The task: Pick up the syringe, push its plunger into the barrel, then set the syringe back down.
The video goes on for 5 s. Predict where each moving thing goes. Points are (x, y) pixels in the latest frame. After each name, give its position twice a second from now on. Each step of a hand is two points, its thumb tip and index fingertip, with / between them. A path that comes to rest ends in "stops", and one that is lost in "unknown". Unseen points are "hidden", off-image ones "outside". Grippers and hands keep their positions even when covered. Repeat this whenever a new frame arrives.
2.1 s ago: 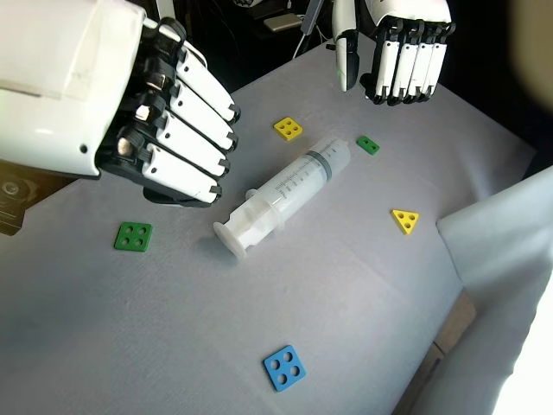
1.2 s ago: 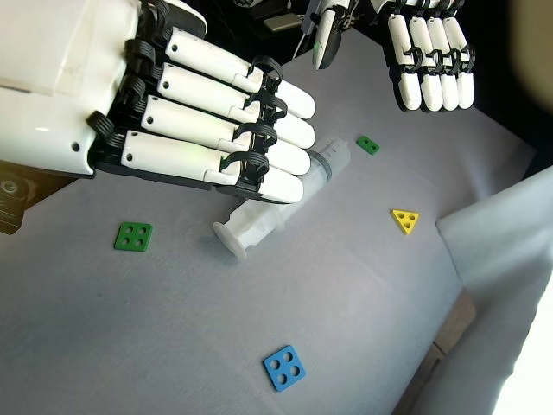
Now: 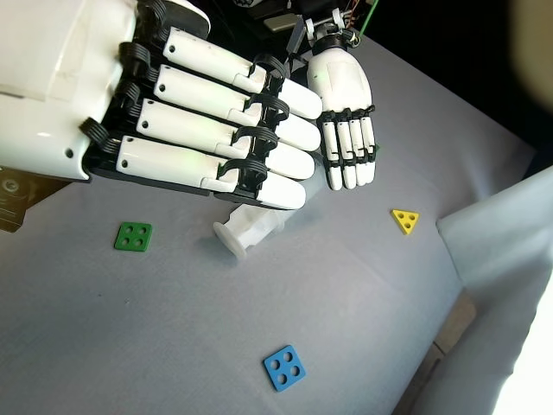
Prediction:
large clear plastic syringe: (286, 193) (286, 193) (286, 192) (284, 191) (283, 189) (284, 186) (289, 180) (293, 176) (293, 176) (307, 172) (324, 167)
left robot hand: (206, 29)/(318, 108) (208, 29)/(317, 114) (209, 32)/(314, 125) (206, 43)/(297, 160) (204, 55)/(280, 195) (202, 74)/(262, 219) (201, 105)/(244, 227) (203, 130)/(231, 233) (220, 138)/(240, 230) (244, 128)/(260, 220) (277, 113)/(289, 201)
right robot hand: (278, 134)/(336, 188) (269, 150)/(326, 205) (263, 163)/(316, 218) (267, 164)/(311, 211) (271, 165)/(306, 205) (277, 162)/(307, 199) (286, 152)/(320, 196) (294, 144)/(330, 193) (294, 144)/(329, 193) (303, 144)/(338, 192) (311, 144)/(347, 190)

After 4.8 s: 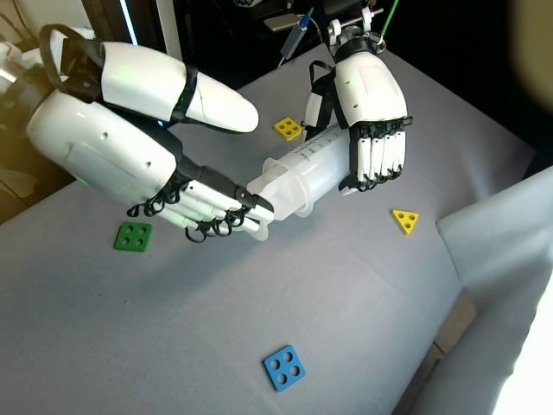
large clear plastic syringe: (315, 170) (333, 163) (328, 165) (307, 164) (299, 167) (293, 169) (288, 176) (291, 194) (295, 204) stops
left robot hand: (256, 119)/(271, 214) (299, 107)/(306, 188) (294, 108)/(301, 189) (218, 170)/(240, 279) (208, 168)/(251, 270) (208, 158)/(272, 247) (207, 148)/(284, 231) (205, 147)/(276, 229) (201, 153)/(273, 228) (190, 166)/(253, 217) (173, 191)/(214, 198)
right robot hand: (308, 144)/(343, 191) (314, 144)/(350, 189) (310, 144)/(344, 190) (294, 142)/(328, 191) (286, 147)/(317, 193) (280, 153)/(307, 195) (277, 160)/(302, 202) (260, 161)/(310, 214) (241, 138)/(322, 210) (259, 93)/(326, 160) (295, 43)/(319, 74)

